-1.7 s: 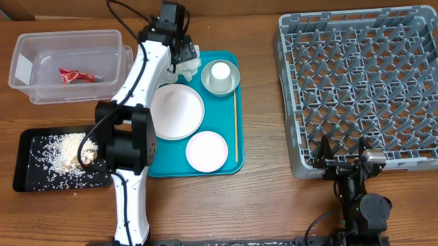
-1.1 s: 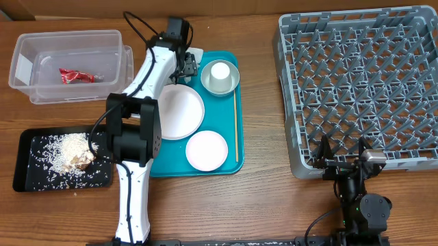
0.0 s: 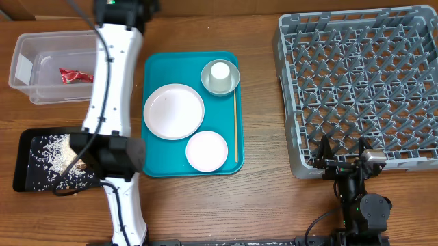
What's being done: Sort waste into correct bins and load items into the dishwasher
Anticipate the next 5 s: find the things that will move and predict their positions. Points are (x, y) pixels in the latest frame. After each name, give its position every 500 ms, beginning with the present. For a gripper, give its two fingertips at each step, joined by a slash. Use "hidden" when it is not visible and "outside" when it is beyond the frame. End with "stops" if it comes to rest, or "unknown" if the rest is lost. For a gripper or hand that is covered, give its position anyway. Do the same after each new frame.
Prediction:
robot's left gripper: (121, 0)/(122, 0) (52, 45)/(75, 32) (64, 47)/(96, 29) (31, 103)/(60, 64) (17, 114)/(41, 72) outside/(13, 73) (17, 123)/(32, 85) (23, 122)/(38, 85) stops
robot's right gripper: (324, 136)/(360, 137) (324, 136)/(360, 137) (324, 136)/(360, 137) (324, 136)/(360, 137) (324, 136)/(360, 137) (315, 140)/(347, 128) (306, 184)/(320, 146) (308, 179)/(326, 143) (291, 129)/(310, 107) (225, 128)/(254, 107) (171, 160)/(194, 138)

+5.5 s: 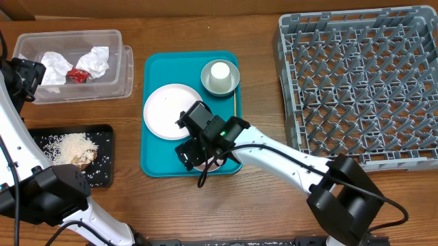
small pink bowl: (207, 151) (207, 151) (207, 151) (208, 145) (251, 100) (340, 31) (352, 24) (339, 29) (345, 29) (349, 28) (357, 36)
robot's right gripper: (181, 159)/(205, 144) (179, 169)/(198, 156) (186, 163)/(197, 157) (189, 157)/(189, 156) (218, 98)/(218, 98) (362, 12)/(362, 12) (346, 11)/(346, 11) (350, 16)/(350, 16) (357, 13)/(357, 13) (356, 16)/(356, 16) (374, 31)/(374, 32)

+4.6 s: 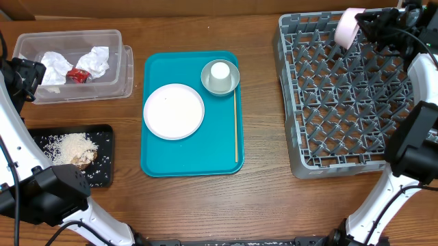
small pink bowl: (349, 28) (359, 38) (363, 50) (363, 50) (361, 50) (360, 55) stops
robot's right gripper: (358, 17)/(358, 17) (376, 37)/(376, 38) (413, 50)/(413, 53) (367, 18)/(367, 18) (370, 37)/(371, 38) (376, 44)/(377, 45) (269, 13)/(295, 16) (175, 85)/(206, 74) (189, 104)/(209, 101) (196, 117)/(210, 117) (195, 124)/(202, 124)

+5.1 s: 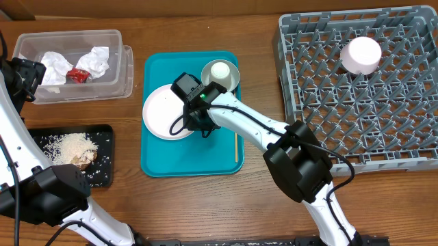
pale pink plate: (172, 112) (172, 112) (175, 123) (218, 98) (273, 64) (328, 31) (339, 27) (340, 31) (340, 40) stops
robot's right gripper: (195, 124)/(203, 124) (198, 125)/(203, 125) (204, 126)/(204, 126) (298, 37)/(298, 37) (385, 16)/(385, 16) (371, 24)/(372, 24) (373, 24)/(373, 24) (370, 31)/(370, 31) (331, 33)/(367, 36) (254, 10)/(289, 10) (207, 63)/(236, 59)

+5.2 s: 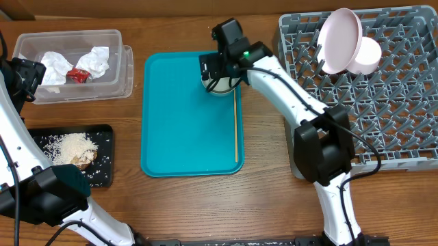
white cup: (220, 75) (220, 76) (220, 77) hidden (428, 82) (427, 105) stops
grey bowl: (220, 78) (220, 78) (219, 81) (220, 83) (220, 83) (220, 83) (220, 83) (220, 83) (220, 83) hidden (318, 49)
wooden chopstick: (235, 126) (235, 126) (235, 127) (235, 128) (235, 128) (235, 128) (235, 128) (235, 128) (234, 128) (226, 131) (222, 130)
robot's right gripper: (202, 69)/(231, 64) (208, 73)/(228, 70) (218, 63)/(236, 60) (385, 5)/(407, 14) outside outside (366, 18)/(390, 35) (204, 69)/(224, 63) (200, 98)/(211, 93) (206, 80)/(206, 80) (330, 33)/(330, 33)

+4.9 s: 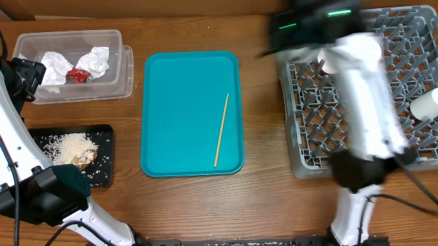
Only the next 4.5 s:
grey bowl: (301, 46) (366, 64) (365, 87) (377, 99) (378, 120) stops
robot's right gripper: (289, 33)/(289, 33) (361, 51)/(361, 51) (372, 78)/(372, 78) (401, 88)/(400, 90) (418, 101)/(417, 103) (398, 79)/(400, 82) (273, 81)/(278, 82) (222, 118)/(228, 118) (221, 124)/(228, 124) (223, 123)/(226, 123)

